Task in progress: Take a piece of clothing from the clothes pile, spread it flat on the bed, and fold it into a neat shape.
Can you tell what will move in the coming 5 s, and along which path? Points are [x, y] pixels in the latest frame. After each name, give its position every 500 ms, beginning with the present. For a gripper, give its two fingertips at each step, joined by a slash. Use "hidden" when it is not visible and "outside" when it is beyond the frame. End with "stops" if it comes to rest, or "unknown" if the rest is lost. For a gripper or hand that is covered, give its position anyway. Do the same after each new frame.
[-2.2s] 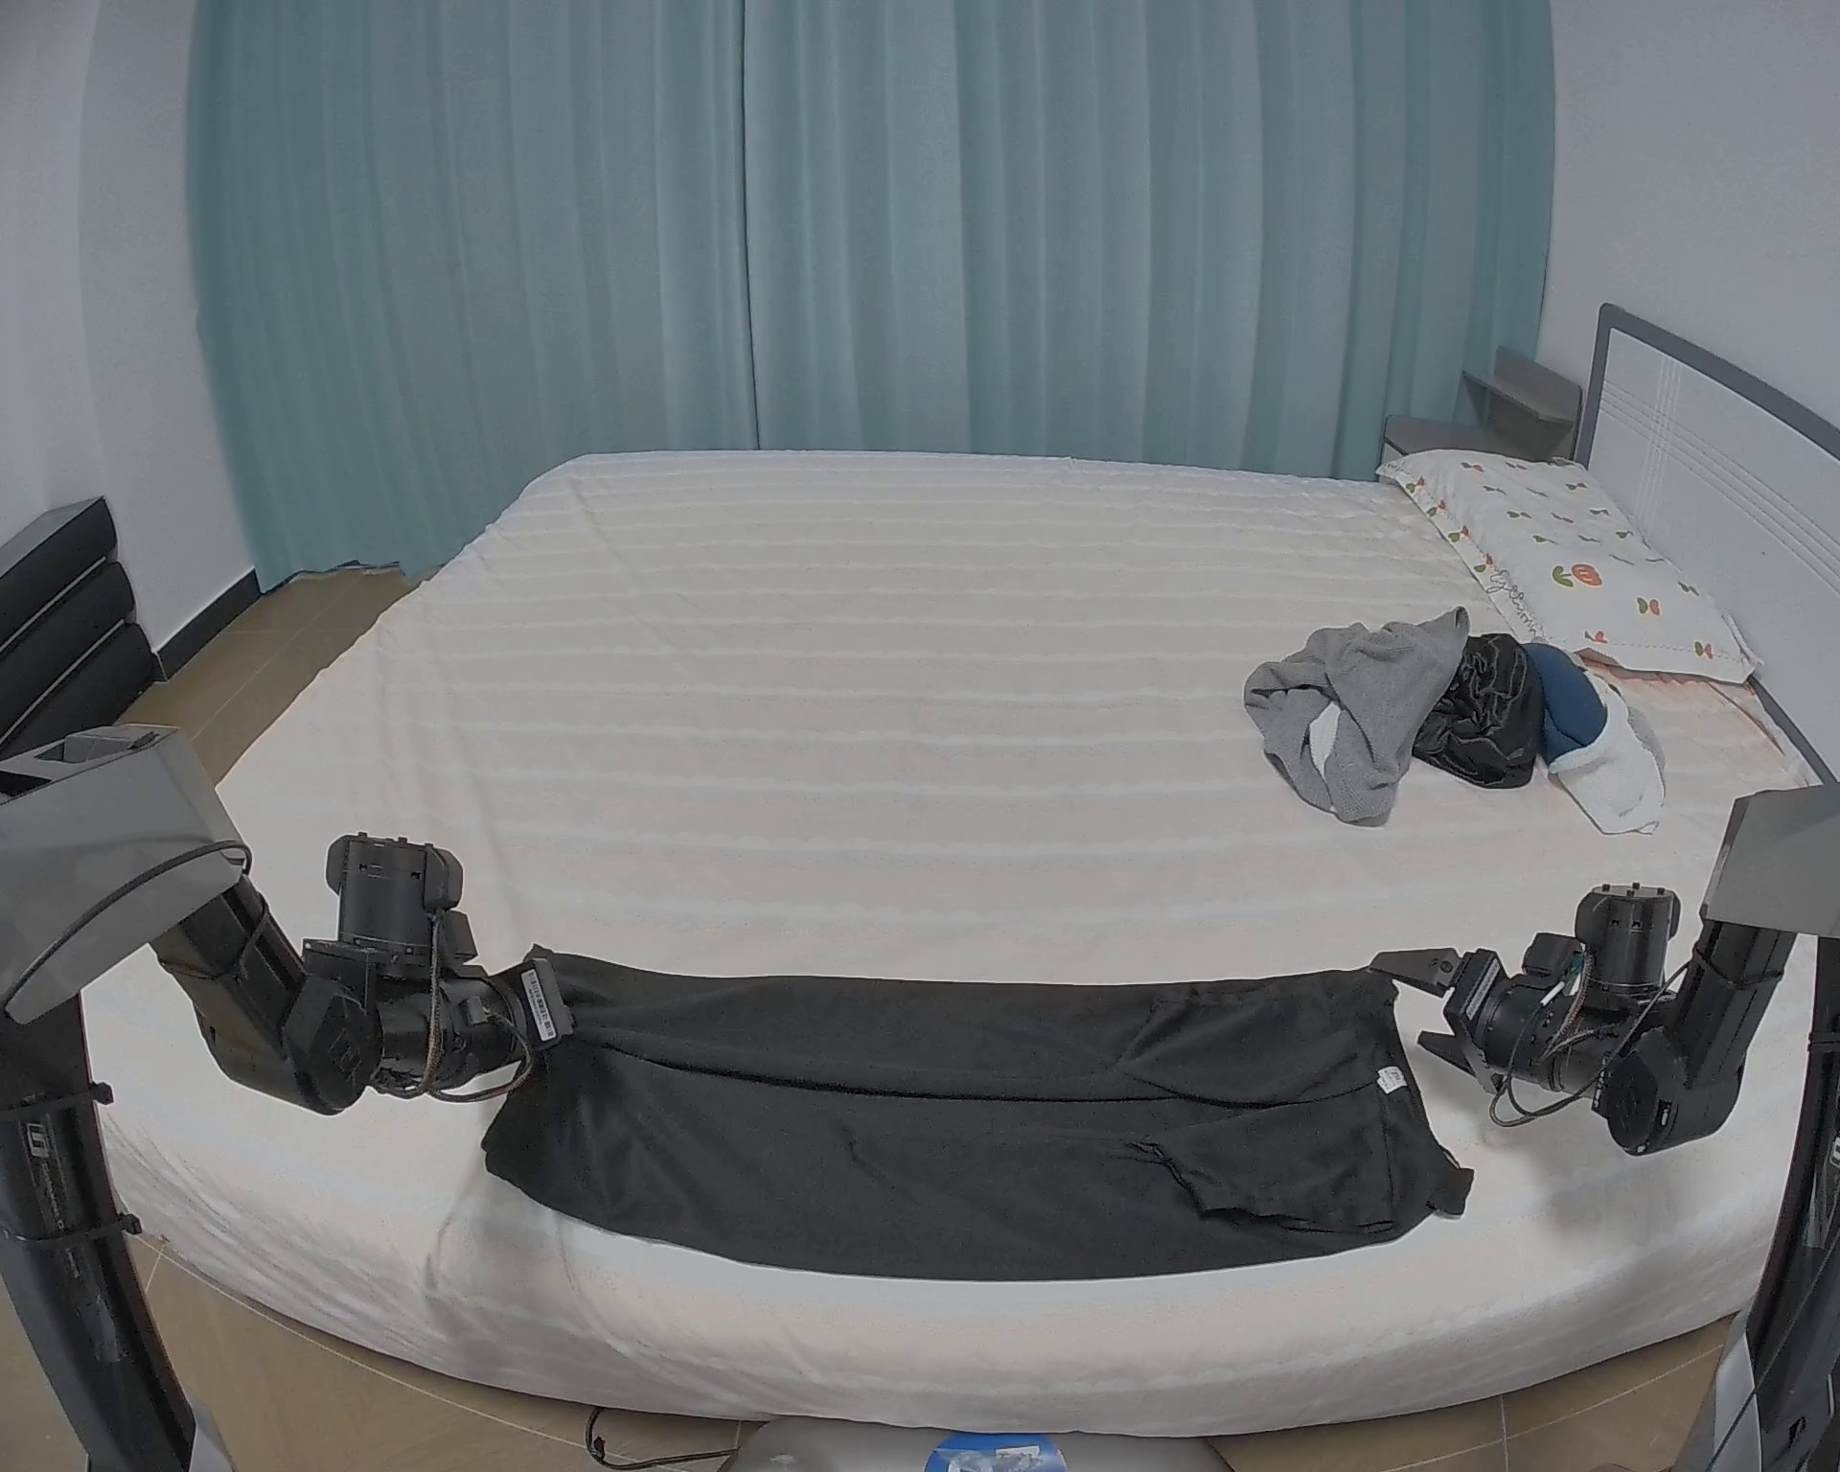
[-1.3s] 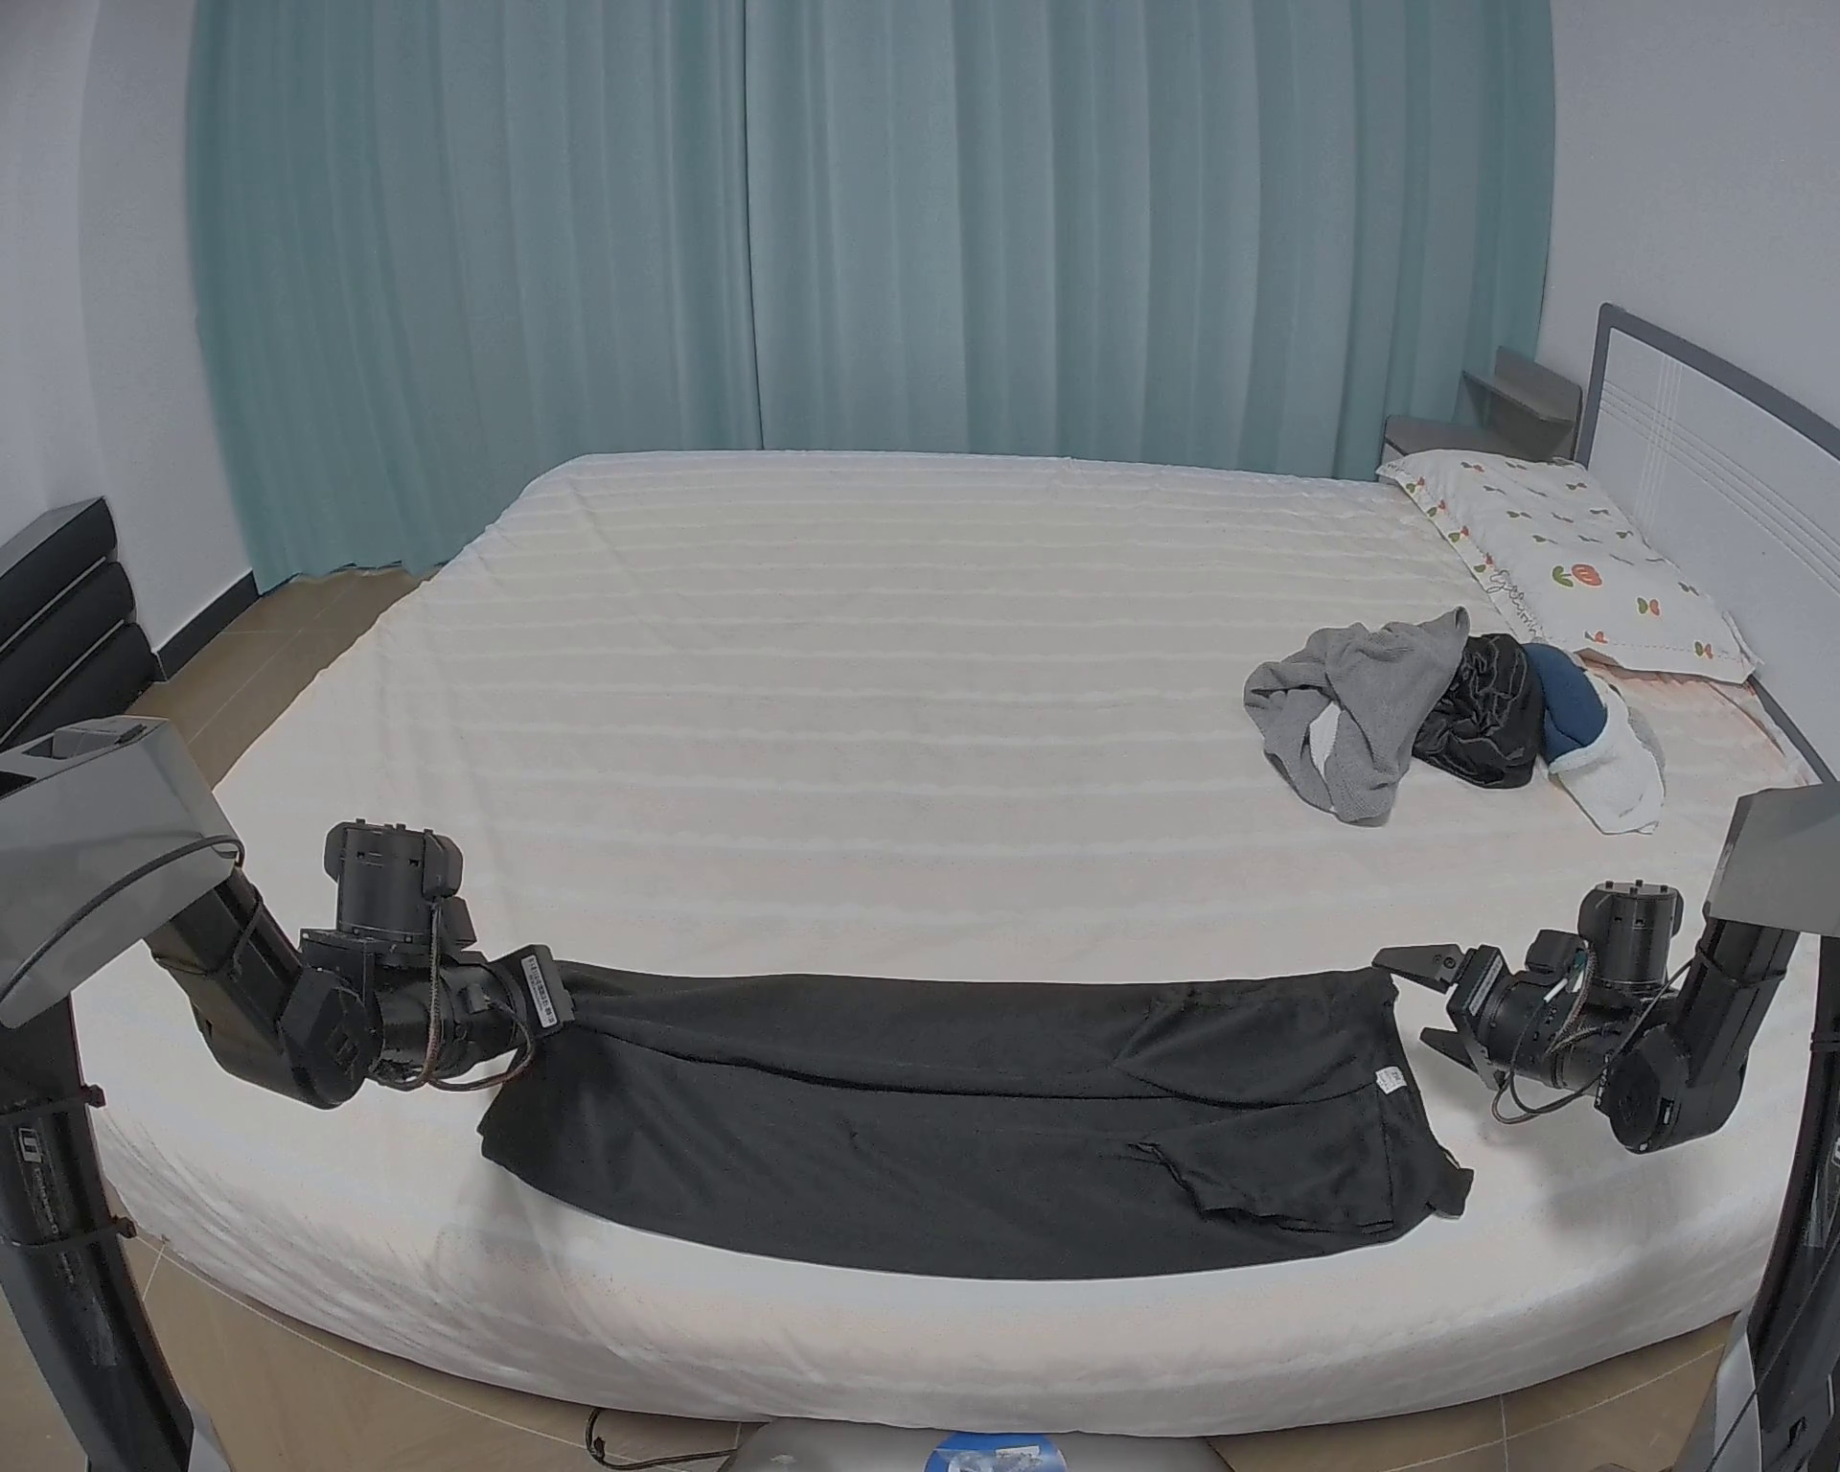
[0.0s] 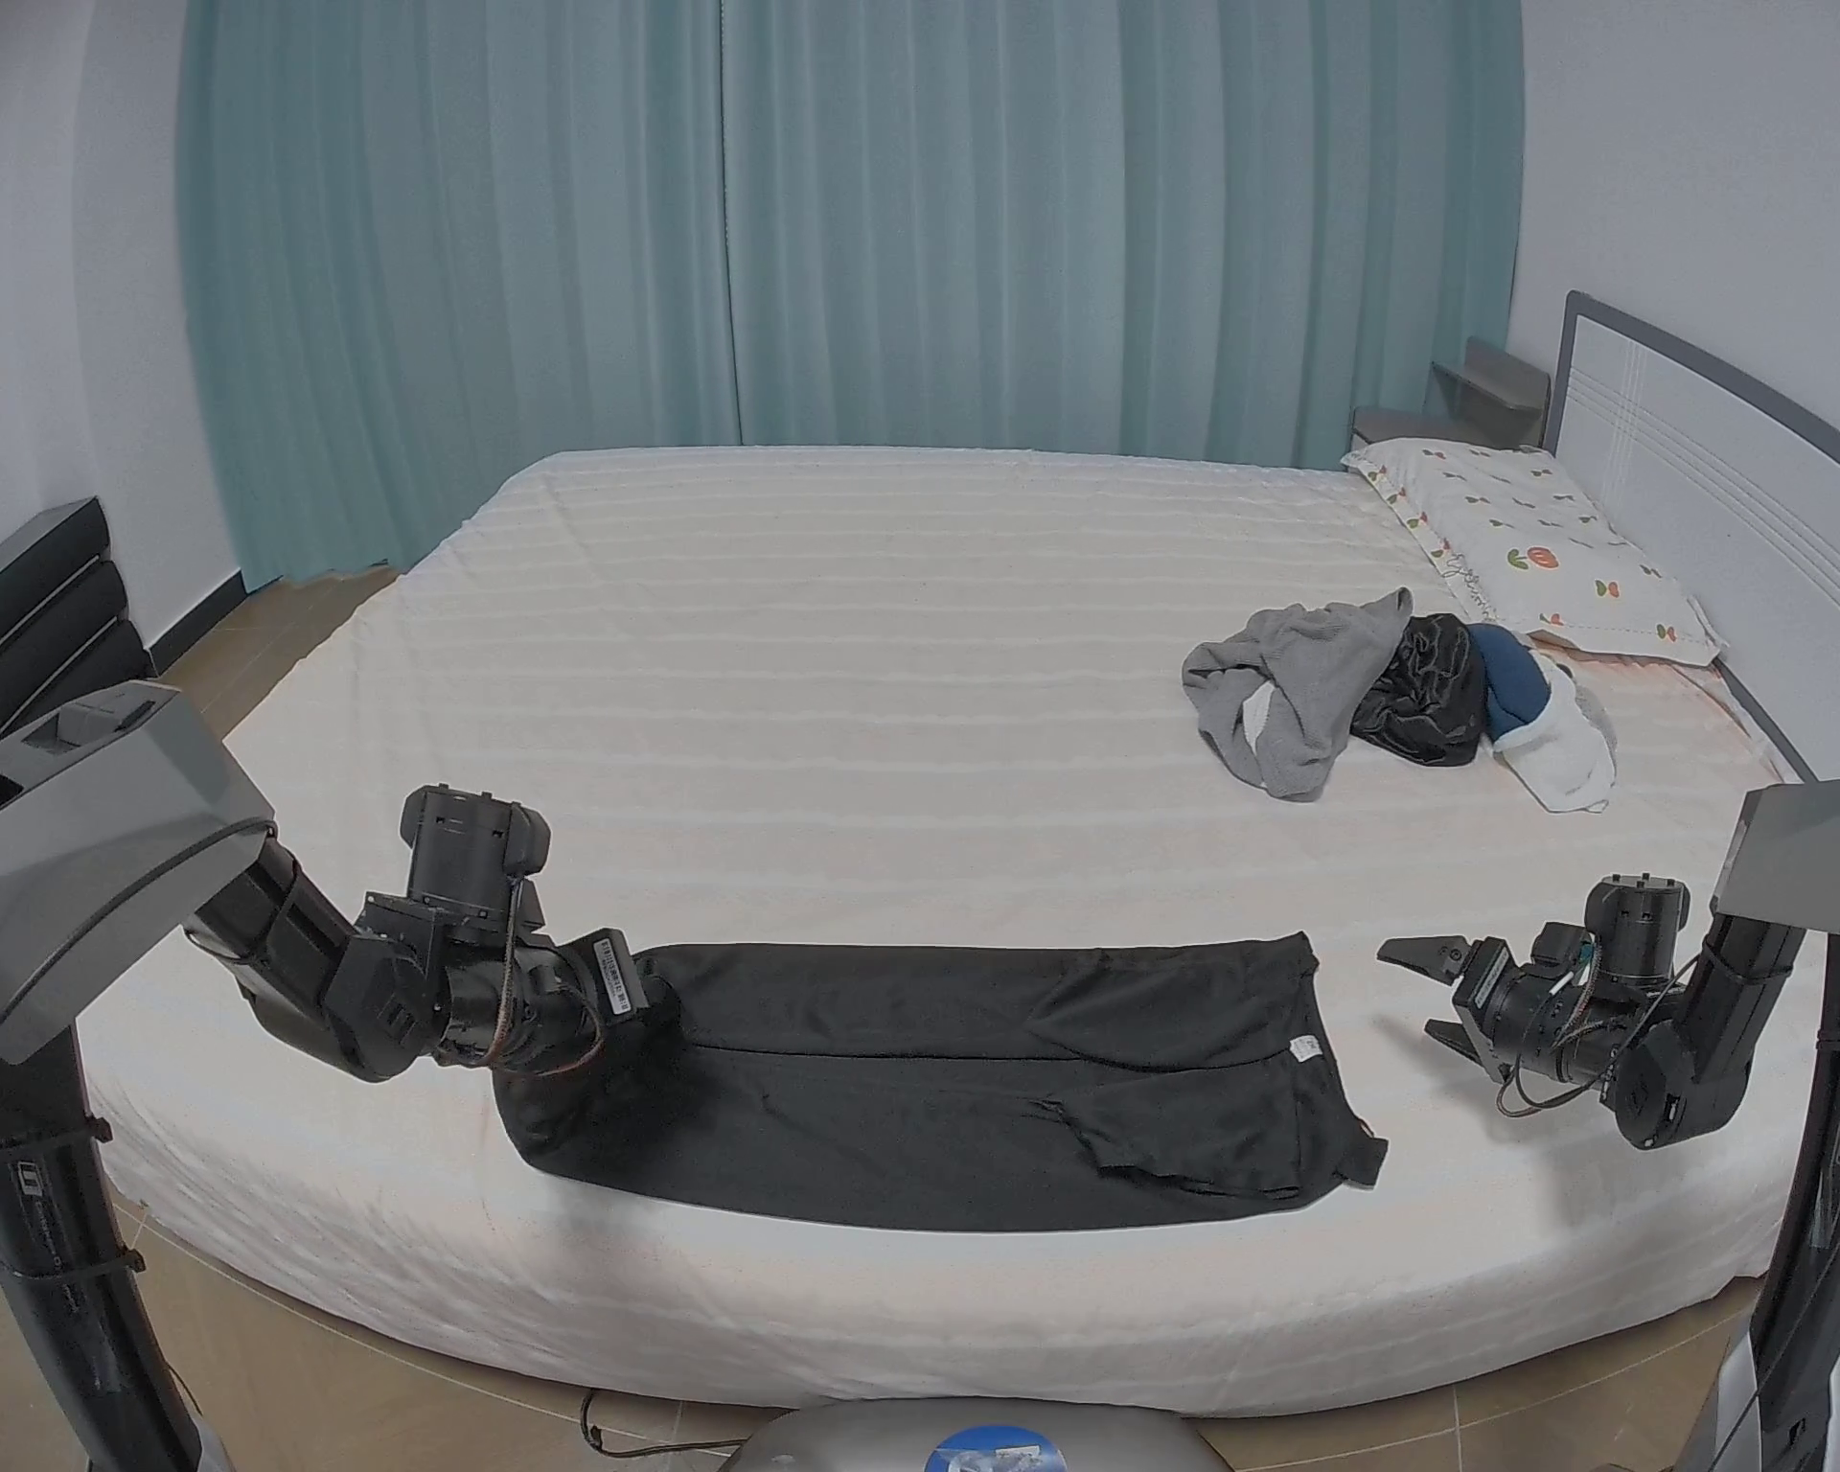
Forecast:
black trousers: [934, 1081] [893, 1092] [853, 1103] [828, 1110] [830, 1111] [831, 1112] [917, 1111] [1034, 1110] [1157, 1110] [1182, 1113] [1182, 1113]
robot's left gripper: [622, 1002]/[632, 998] [719, 958]/[731, 953] [859, 960]/[871, 957] [855, 994]/[986, 952] [810, 1020]/[954, 961] [713, 1065]/[823, 974] [659, 1078]/[742, 972] [649, 1089]/[730, 984] stops
robot's right gripper: [1391, 939]/[1435, 1013] [1391, 941]/[1435, 1015] [1389, 942]/[1433, 1016] [1387, 943]/[1432, 1016] [1386, 947]/[1431, 1020] [1383, 949]/[1428, 1022] [1357, 949]/[1413, 1020] [1287, 964]/[1371, 1026] [1213, 1060]/[1336, 1084] [1192, 1098]/[1319, 1111] [1215, 1120]/[1343, 1123]

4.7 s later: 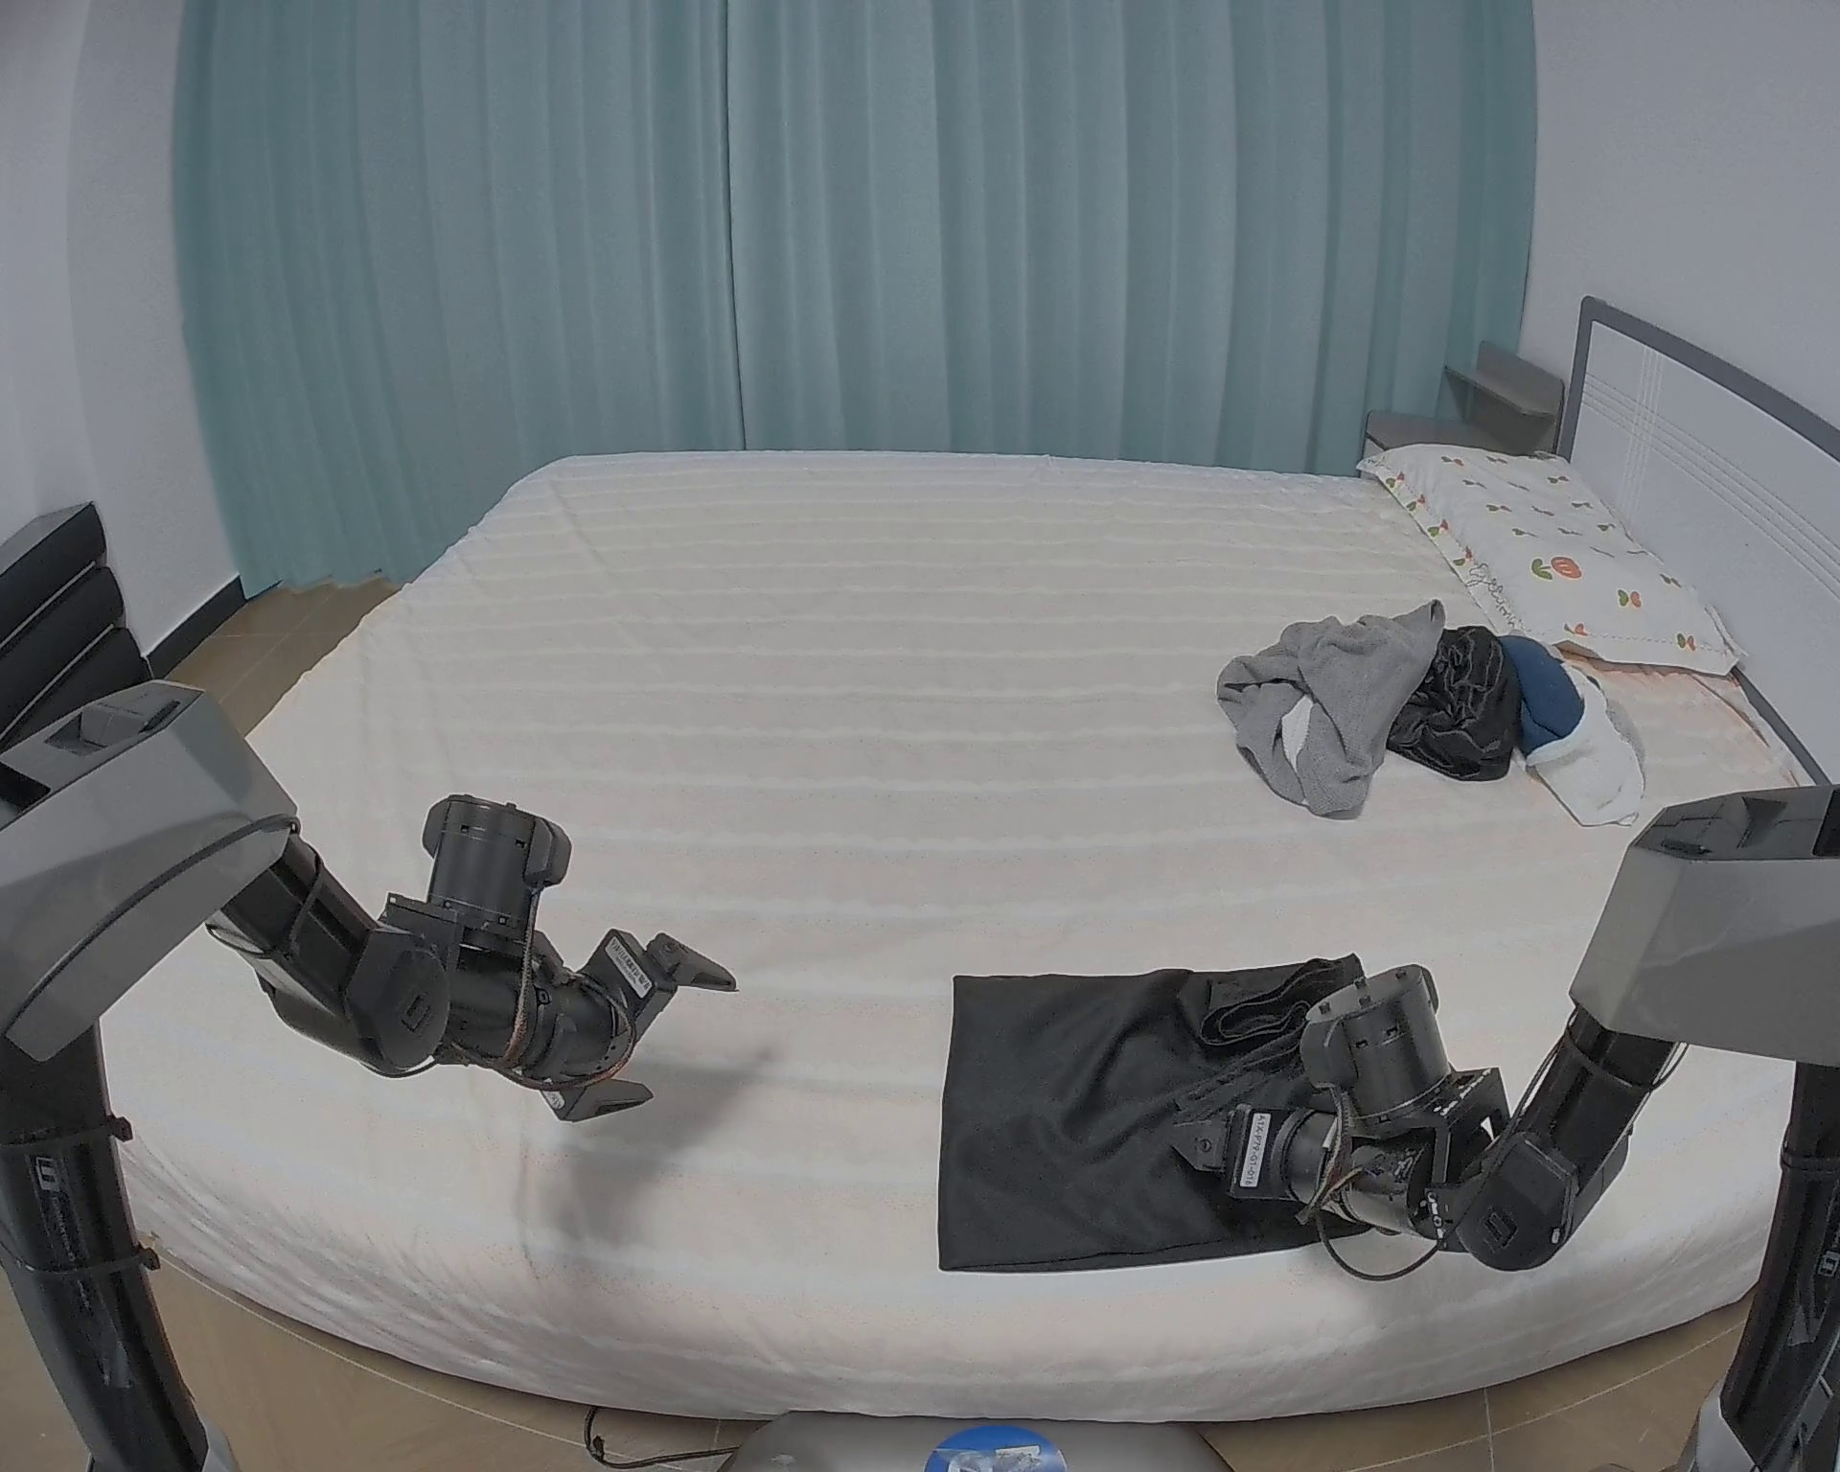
robot's right gripper: [1184, 1117]/[1312, 1127] [1278, 1116]/[1404, 1111] [1384, 1162]/[1507, 1141] [1385, 1102]/[1504, 1096] [1338, 1105]/[1447, 1116] [1421, 1144]/[1428, 1145] [1374, 1085]/[1481, 1099] [1209, 1002]/[1311, 1060] [1165, 968]/[1255, 1034] [1311, 902]/[1384, 979] [1320, 902]/[1386, 972]

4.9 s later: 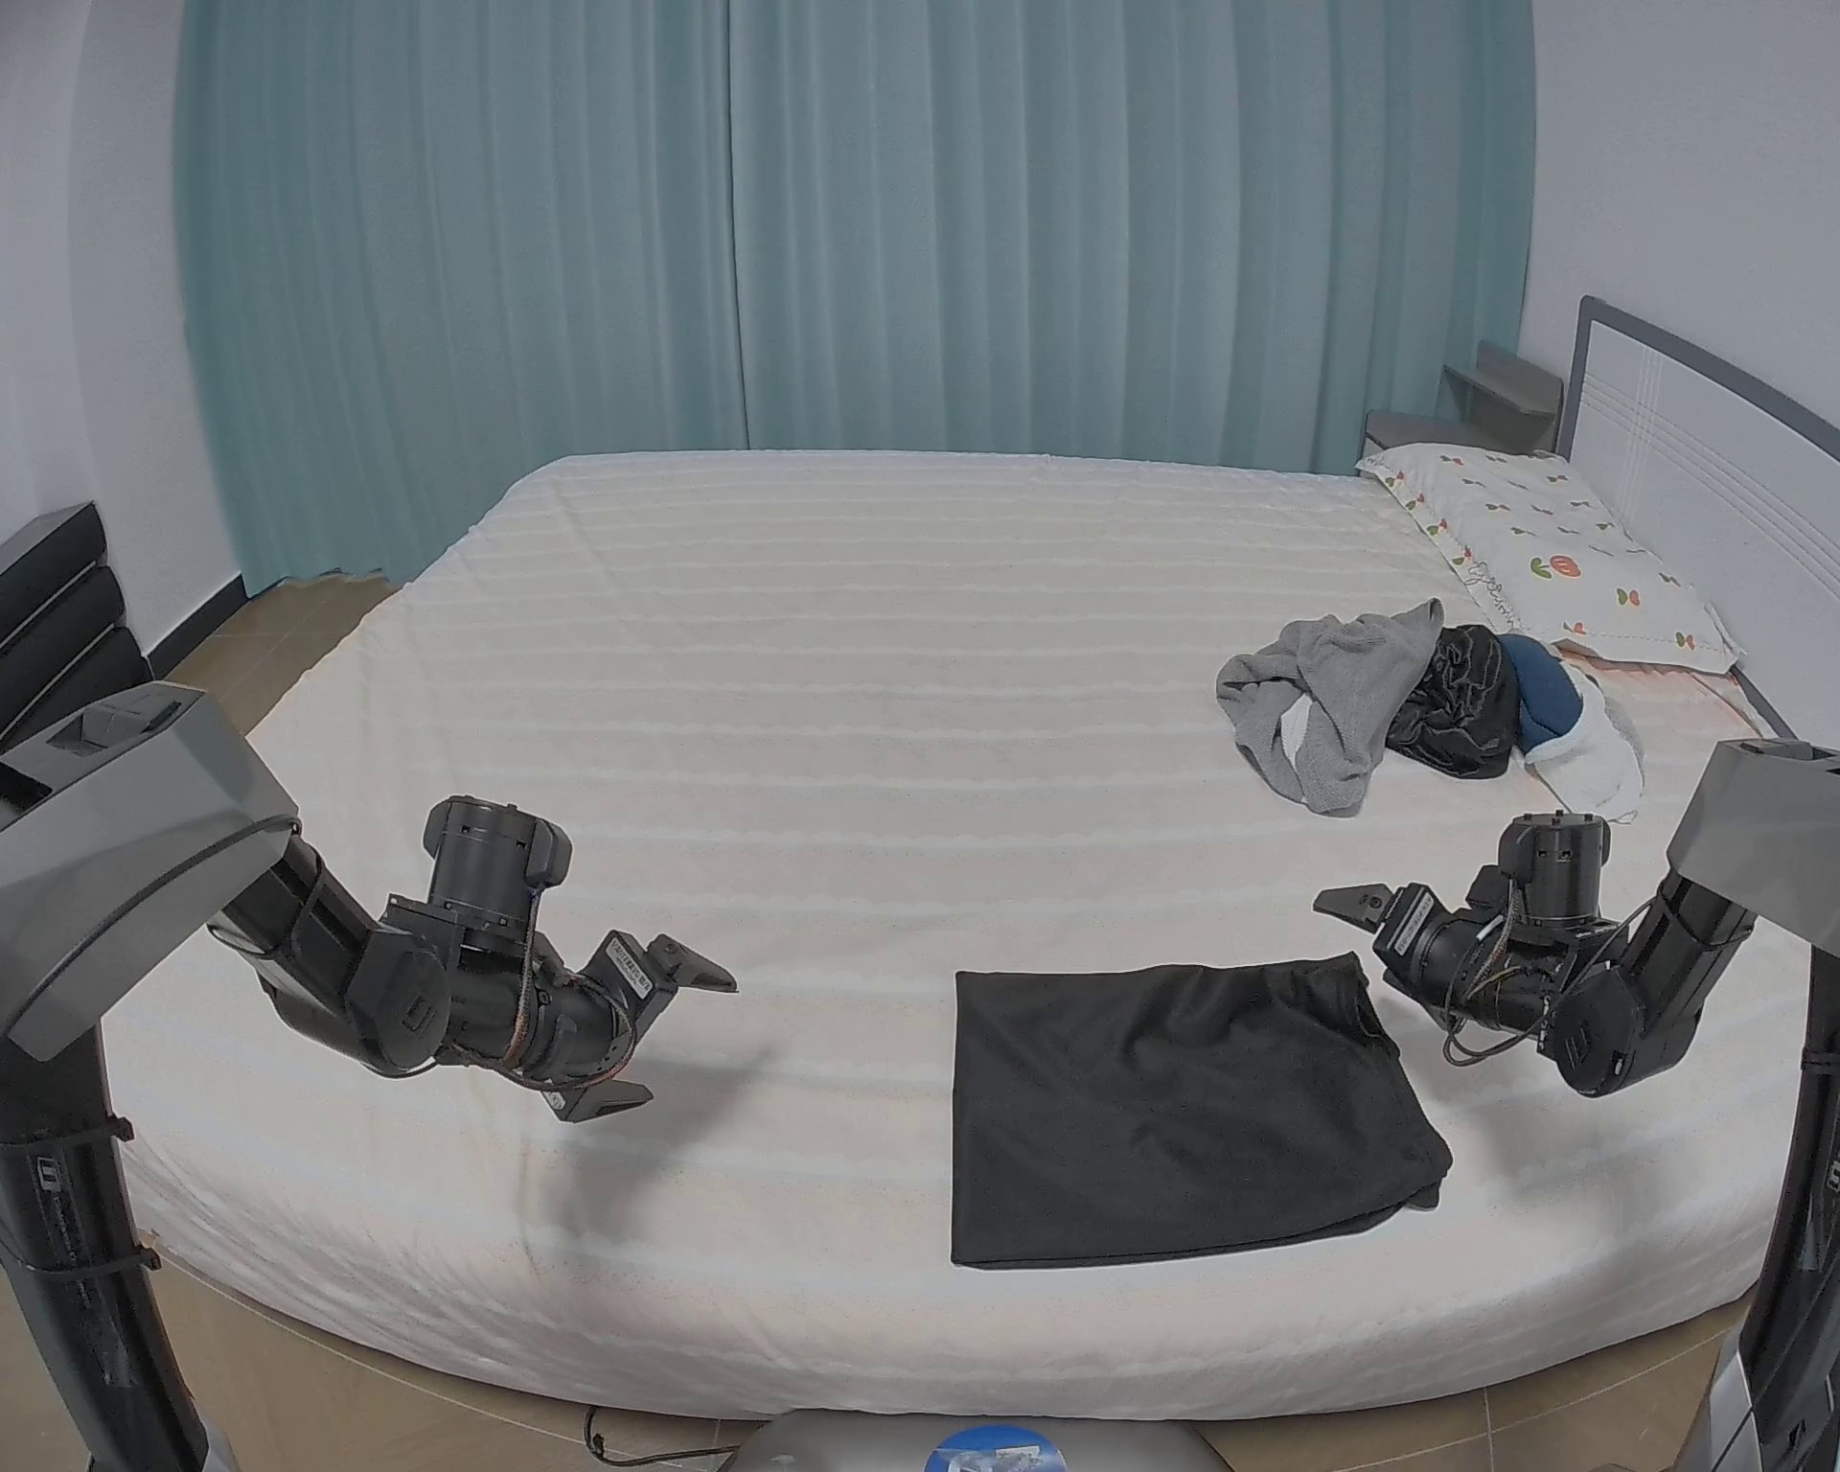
black trousers: [1182, 1113] [1182, 1113] [1187, 1107] [1187, 1107] [1187, 1107] [1180, 1075] [1181, 1067] [1179, 1068] [1177, 1069] [1132, 1088] [1077, 1112]
robot's right gripper: [1326, 889]/[1391, 961] [1331, 950]/[1357, 972] [1385, 943]/[1389, 947] [1386, 938]/[1403, 955] [1357, 1006]/[1421, 1056] [1355, 1050]/[1422, 1088] [1412, 1100]/[1416, 1101] [1411, 1110]/[1434, 1114] [1395, 1023]/[1464, 1063] [1373, 979]/[1436, 1038] [1298, 921]/[1357, 998]

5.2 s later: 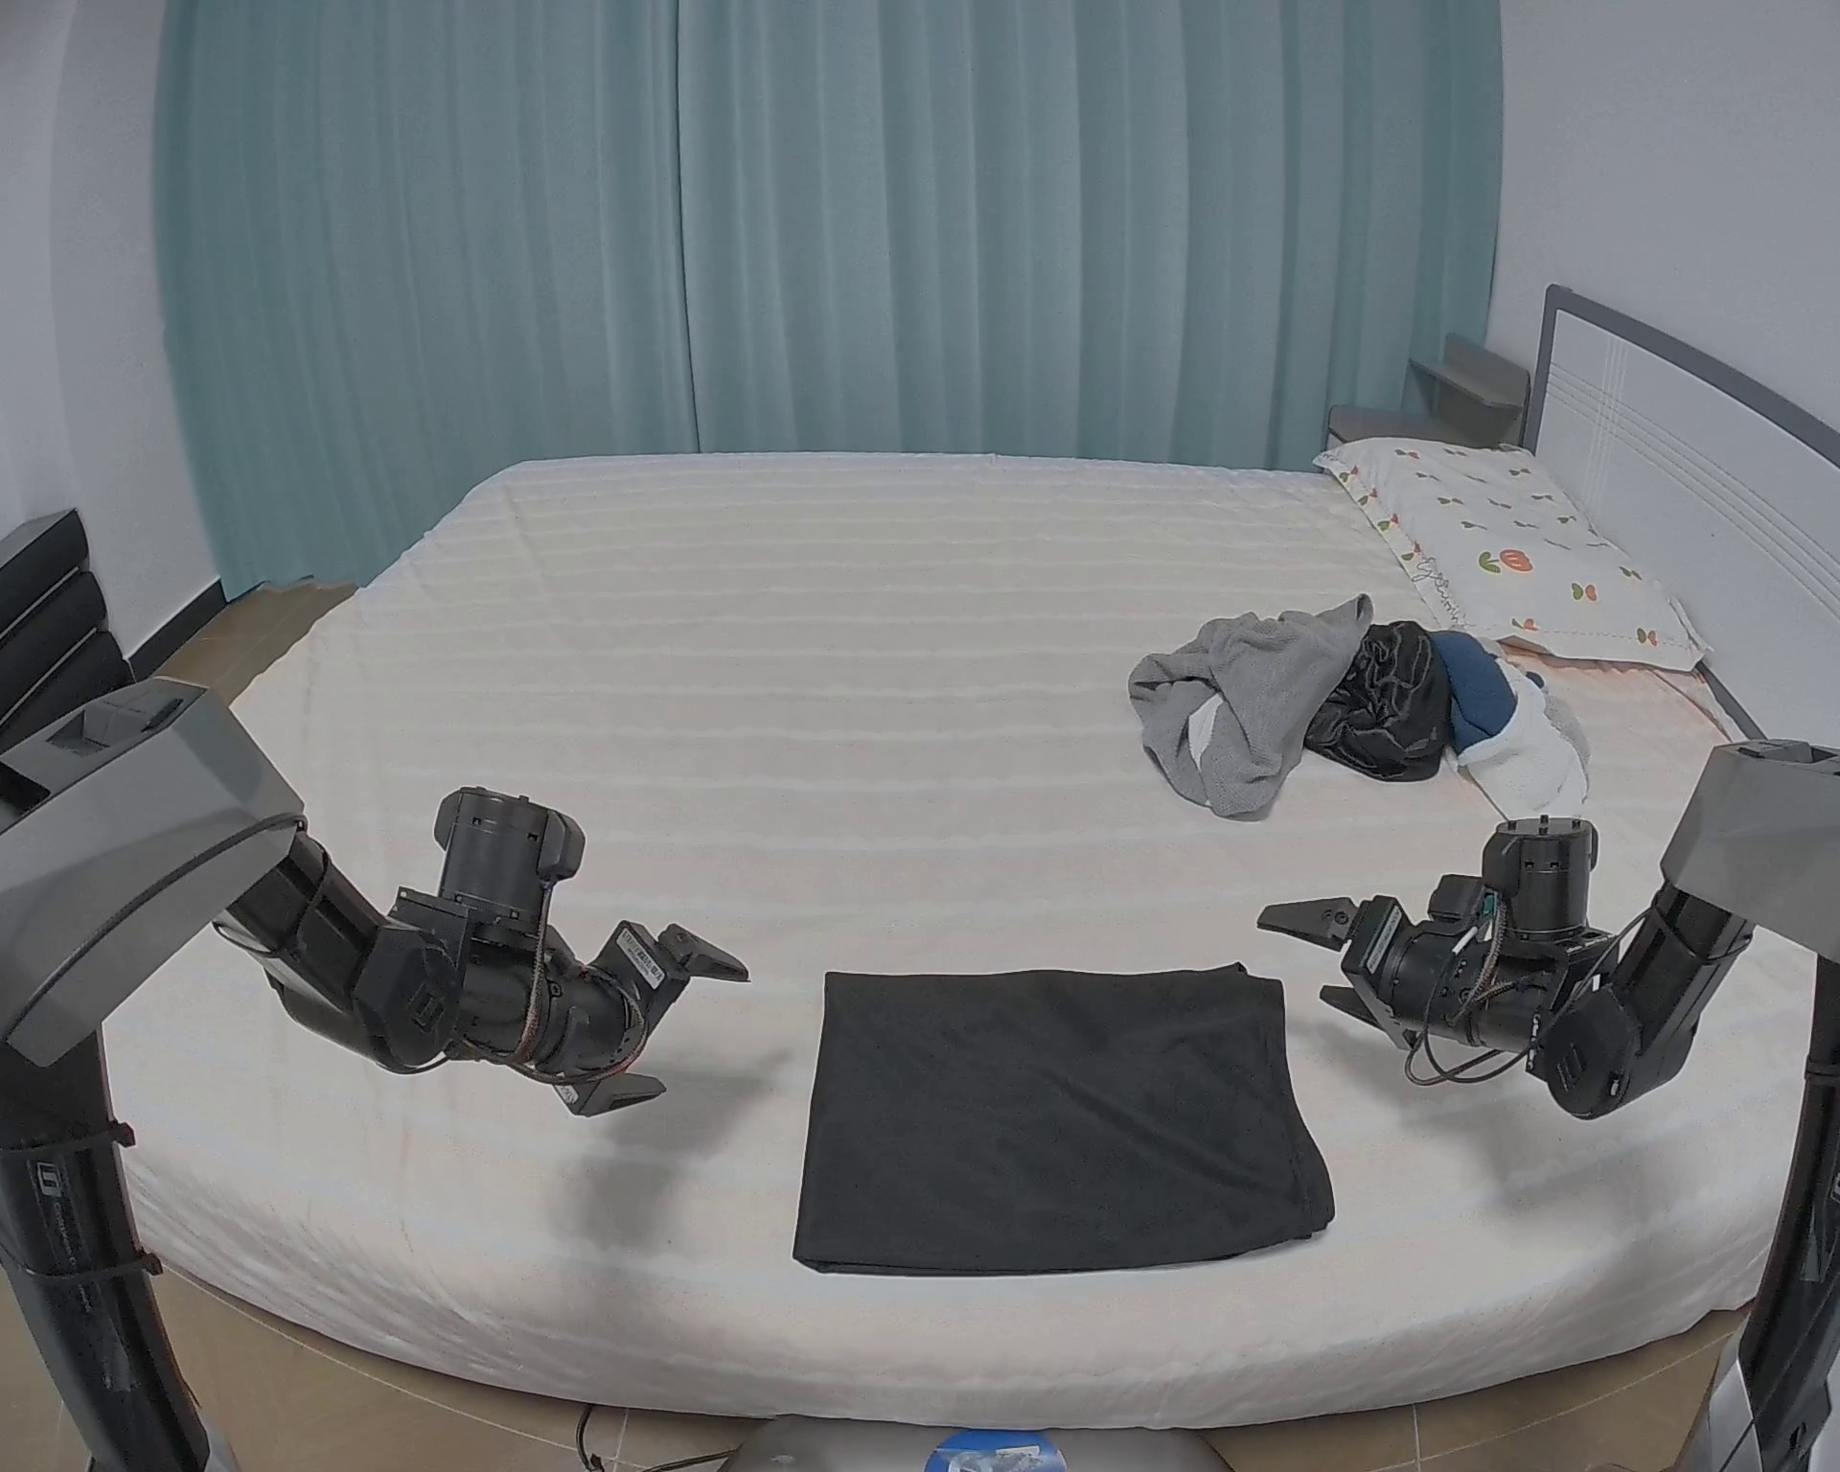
black trousers: [1055, 1121] [1056, 1130] [1057, 1139] [1058, 1144] [1058, 1144] [1057, 1143] [1055, 1141] [1055, 1141] [1053, 1122] [1050, 1089] [1052, 1075]
robot's left gripper: [660, 1084]/[739, 976] [660, 1086]/[738, 978] [661, 1083]/[739, 975] [711, 1033]/[798, 934] [800, 1021]/[897, 939] [837, 992]/[843, 988] [825, 992]/[831, 987] [779, 1032]/[874, 951] [735, 1042]/[824, 952] stops
robot's right gripper: [1271, 906]/[1330, 980] [1237, 940]/[1297, 1007] [1273, 965]/[1276, 968] [1281, 961]/[1284, 965] [1280, 962]/[1283, 966] [1280, 957]/[1283, 961] [1281, 954]/[1283, 958] [1261, 937]/[1320, 1008] [1261, 1078]/[1333, 1123] [1265, 1106]/[1323, 1137] [1304, 1142]/[1309, 1144]

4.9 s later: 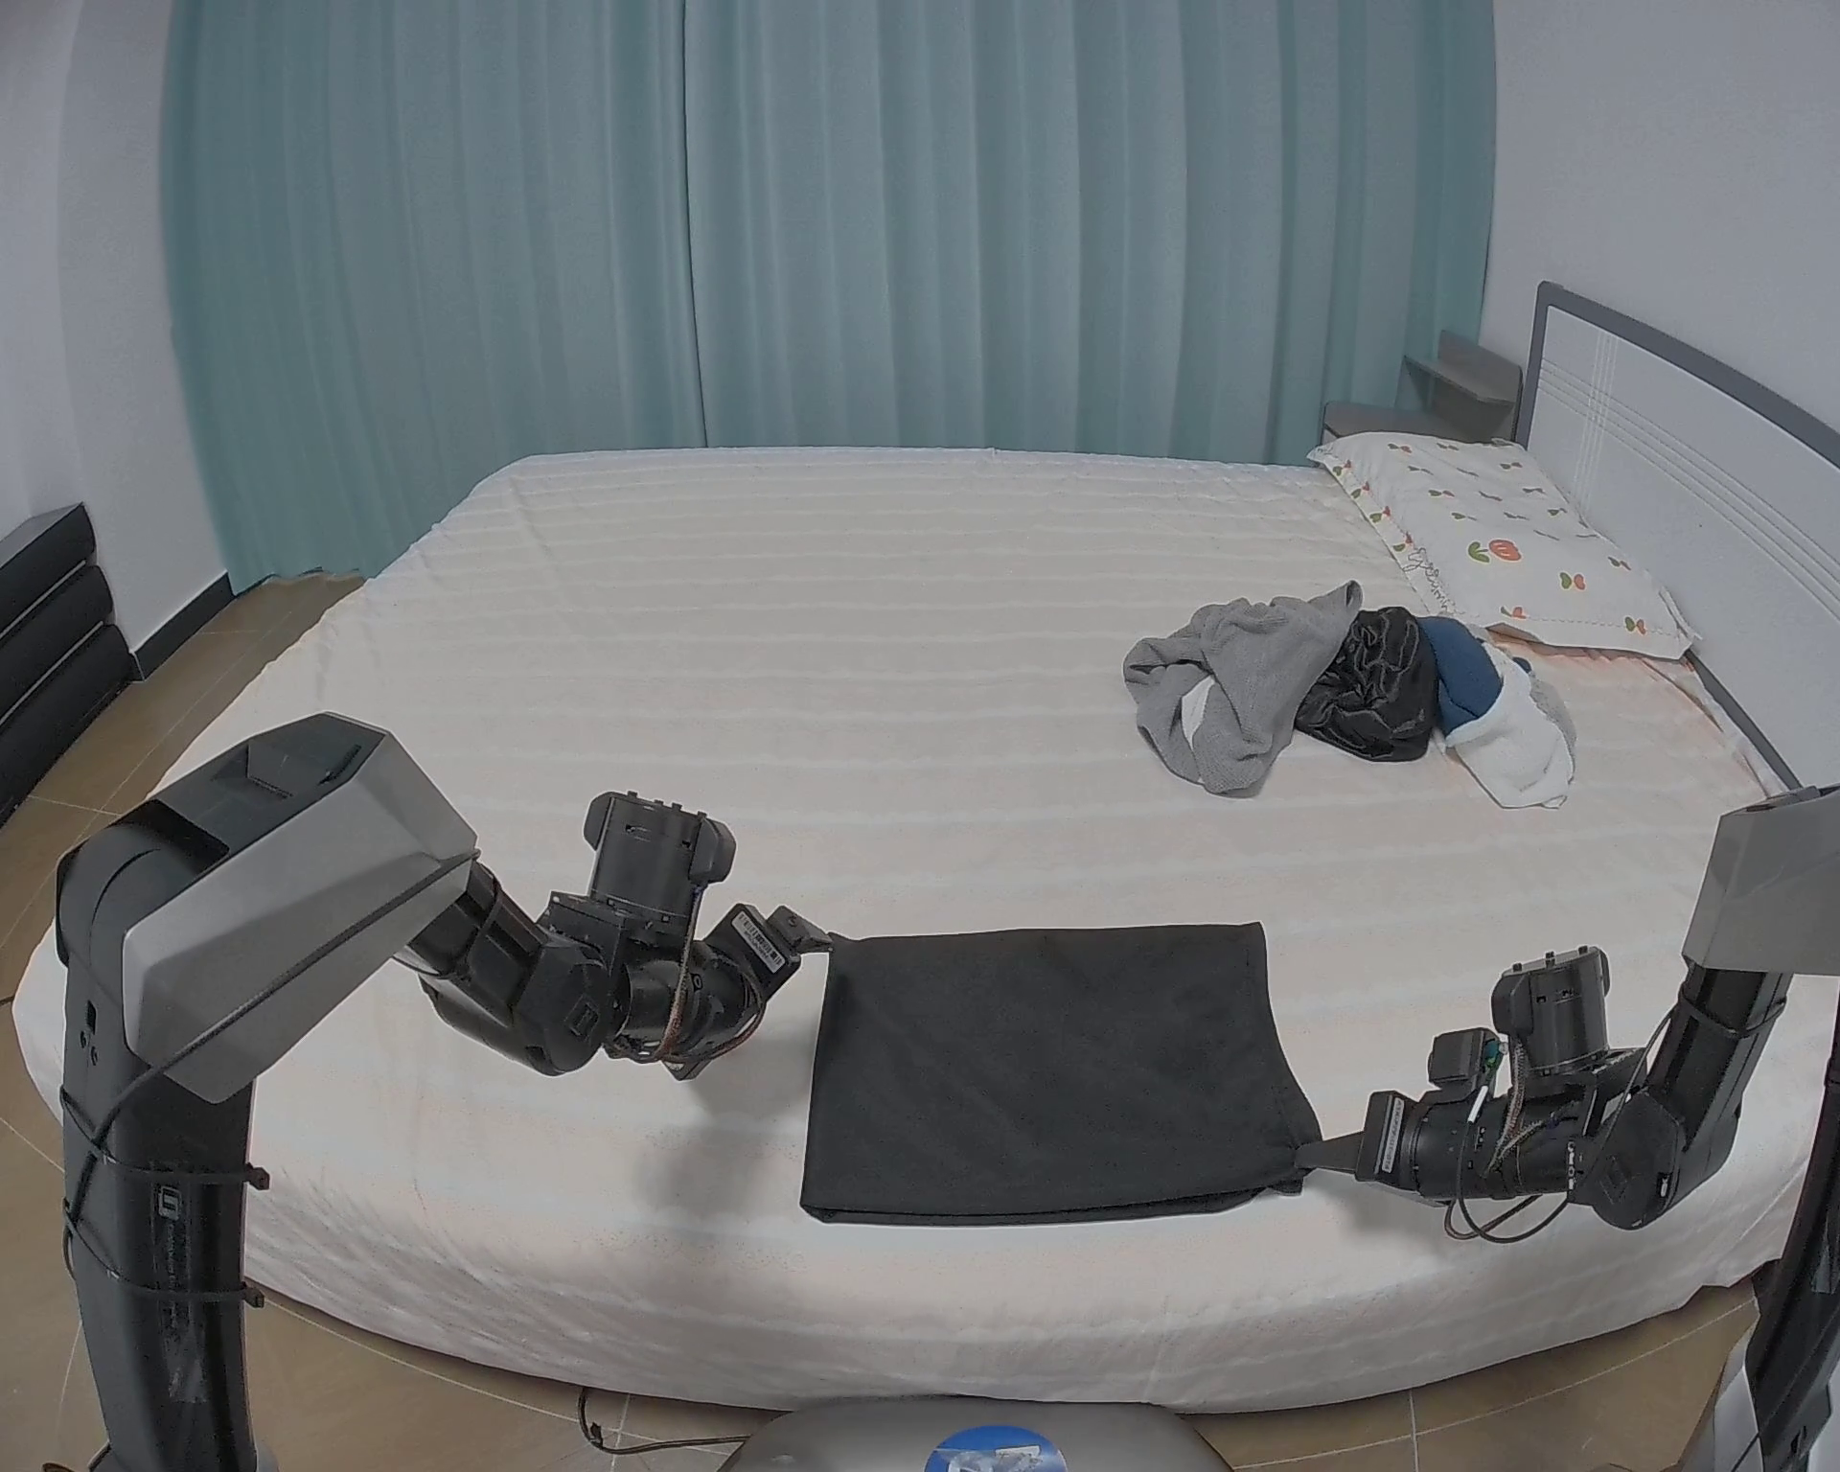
black trousers: [1052, 1075] [1052, 1075] [1052, 1075] [1018, 1084] [1009, 1095] [1009, 1095] [1006, 1095] [1002, 1094] [999, 1093] [1021, 1095] [1021, 1095]
robot's left gripper: [733, 1038]/[822, 946] [733, 1038]/[822, 946] [735, 1036]/[823, 943] [759, 1041]/[850, 950] [752, 1061]/[858, 994] [768, 1080]/[868, 1025] [803, 1068]/[810, 1065] [800, 1058]/[806, 1054] stops
robot's right gripper: [1303, 1143]/[1307, 1145] [1307, 1155]/[1314, 1157] [1303, 1043]/[1376, 1090] [1322, 993]/[1387, 1051] stops

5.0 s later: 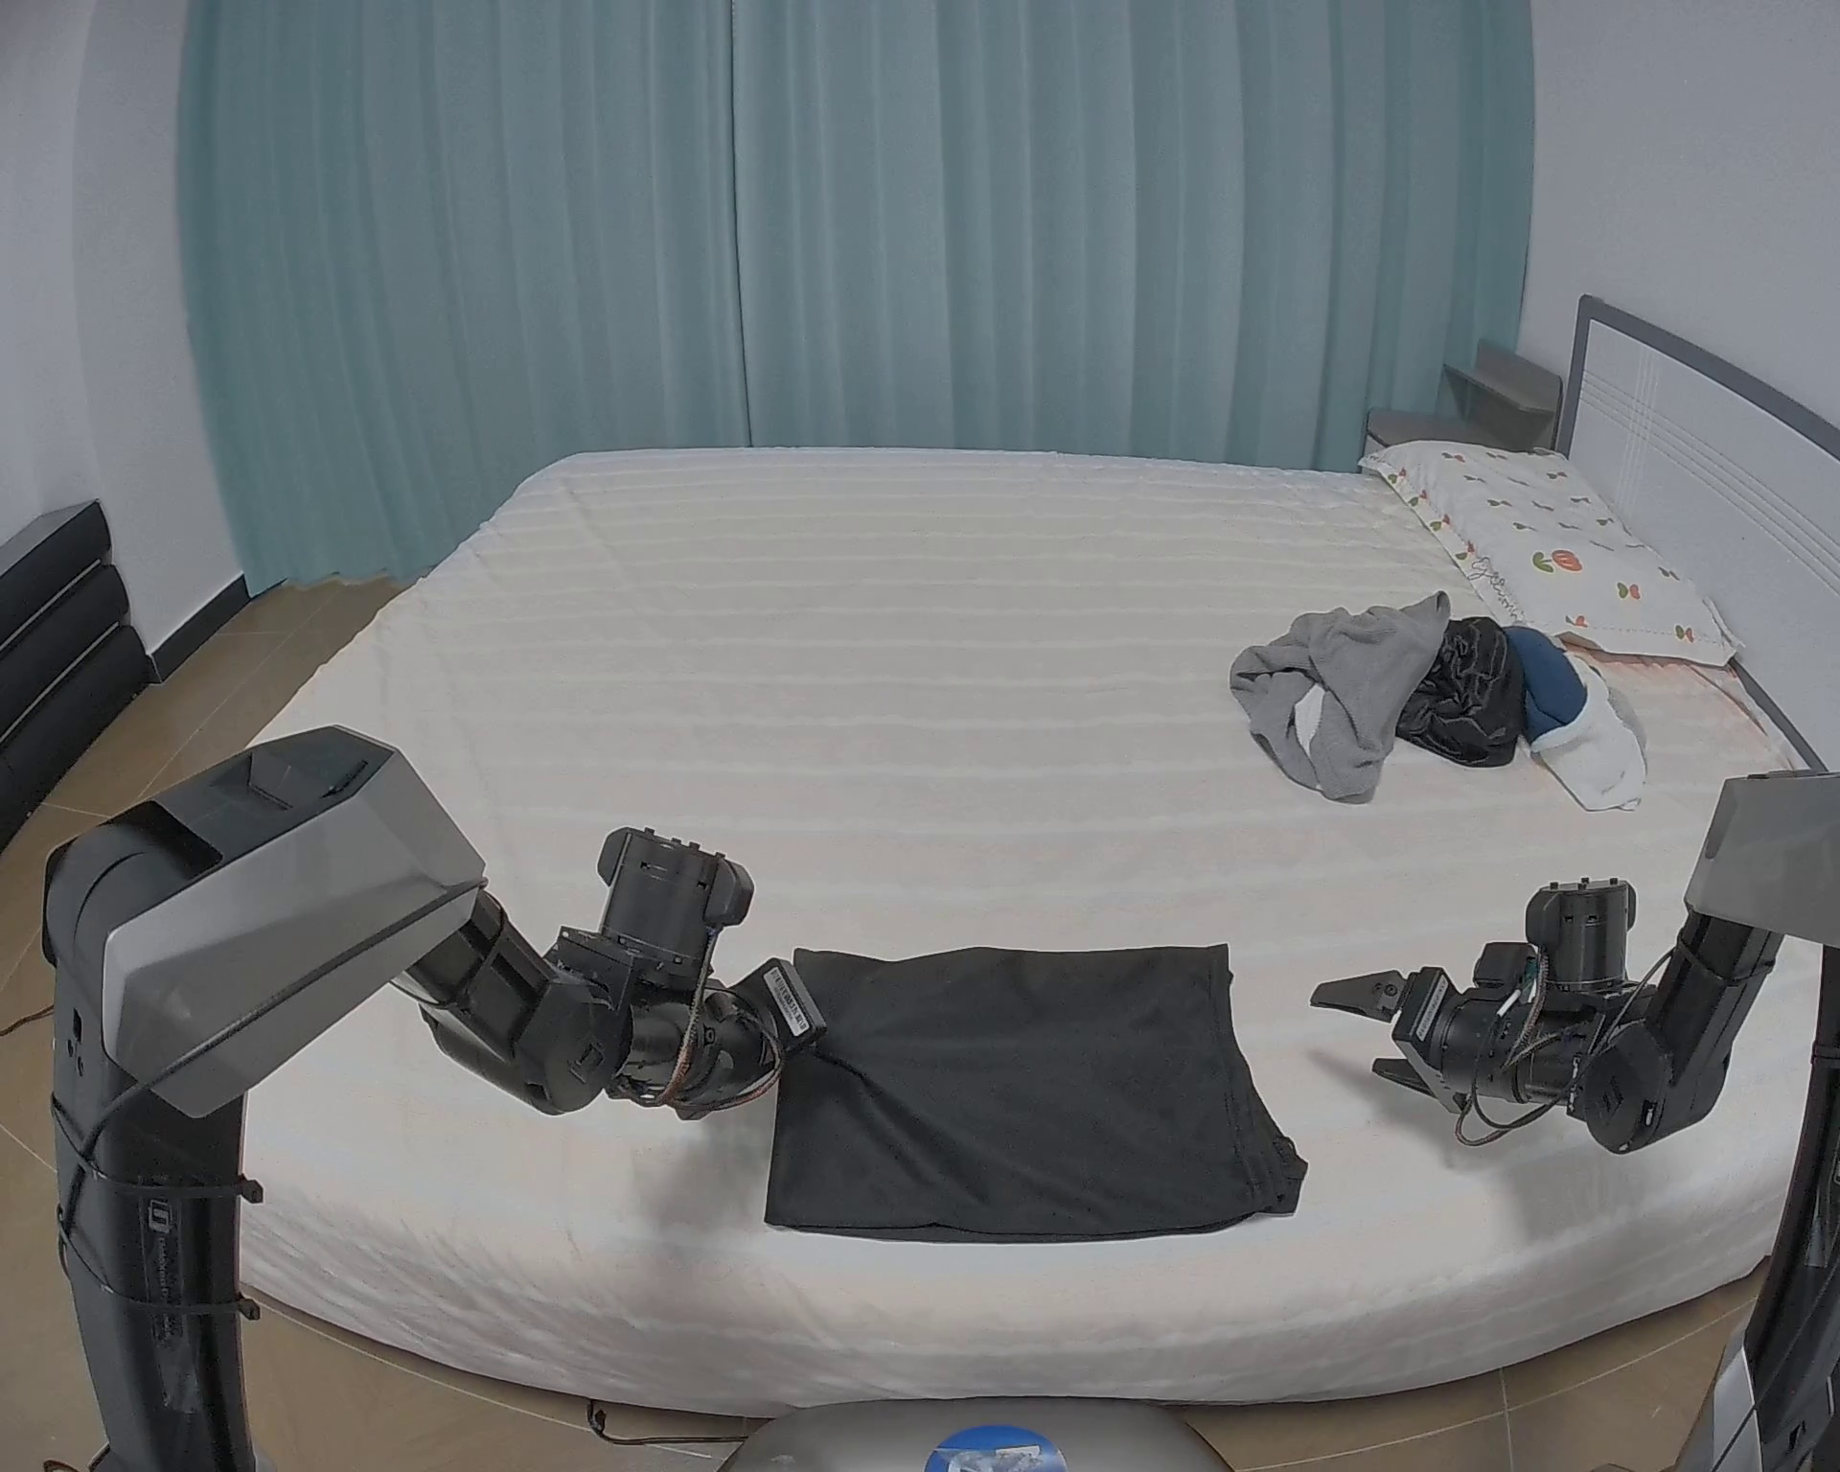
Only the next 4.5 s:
robot's left gripper: [795, 1045]/[801, 1041] [794, 1048]/[801, 1043] [801, 1054]/[807, 1050] [755, 1093]/[853, 1026] [732, 1074]/[833, 989] [639, 999]/[746, 902] [419, 869]/[552, 777] [69, 822]/[193, 770] outside outside
robot's right gripper: [1321, 983]/[1379, 1051] [1321, 984]/[1379, 1052] [1319, 985]/[1378, 1053] [1308, 989]/[1368, 1057] [1292, 988]/[1360, 1051] [1321, 949]/[1405, 1001] [1497, 880]/[1585, 902] [1659, 1045]/[1737, 1016] [1737, 1226]/[1818, 1164] [1811, 1196]/outside

